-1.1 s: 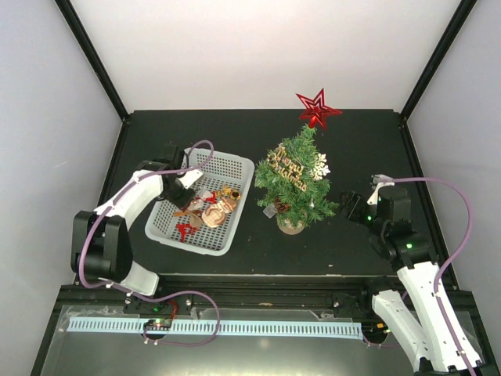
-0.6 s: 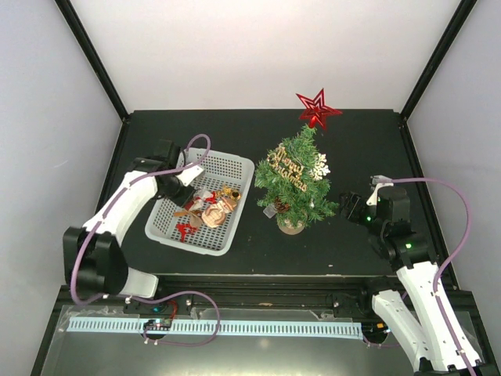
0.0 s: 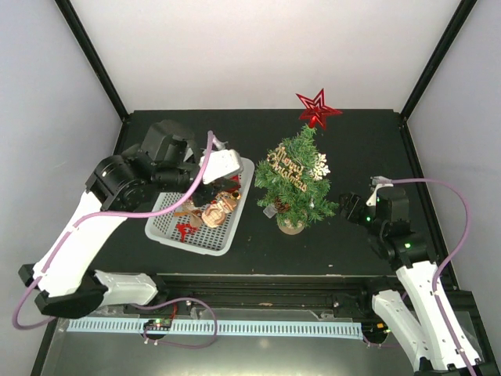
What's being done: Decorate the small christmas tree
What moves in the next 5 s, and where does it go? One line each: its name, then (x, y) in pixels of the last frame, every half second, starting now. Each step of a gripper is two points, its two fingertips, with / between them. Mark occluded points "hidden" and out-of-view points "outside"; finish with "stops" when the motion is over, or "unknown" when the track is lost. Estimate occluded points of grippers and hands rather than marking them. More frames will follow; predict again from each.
red gift box ornament: (233, 183) hidden hidden hidden hidden hidden hidden hidden (315, 203) stops
robot's left gripper: (233, 176)/(236, 184) (299, 194)/(299, 205) (319, 214)/(318, 224) (326, 210)/(324, 219) (323, 202)/(321, 210) (317, 199)/(314, 212) (319, 189)/(314, 213) (318, 190)/(313, 218) (301, 185)/(298, 218) (248, 166)/(254, 201) (185, 174)/(204, 210)
robot's right gripper: (340, 196)/(359, 202) (341, 198)/(359, 205) (340, 199)/(359, 206) (339, 199)/(358, 205) (337, 200)/(355, 206) (337, 200)/(355, 206) (337, 201)/(354, 207) (337, 201)/(354, 207) (340, 202)/(358, 209) (365, 190)/(384, 202) (359, 175)/(388, 182)

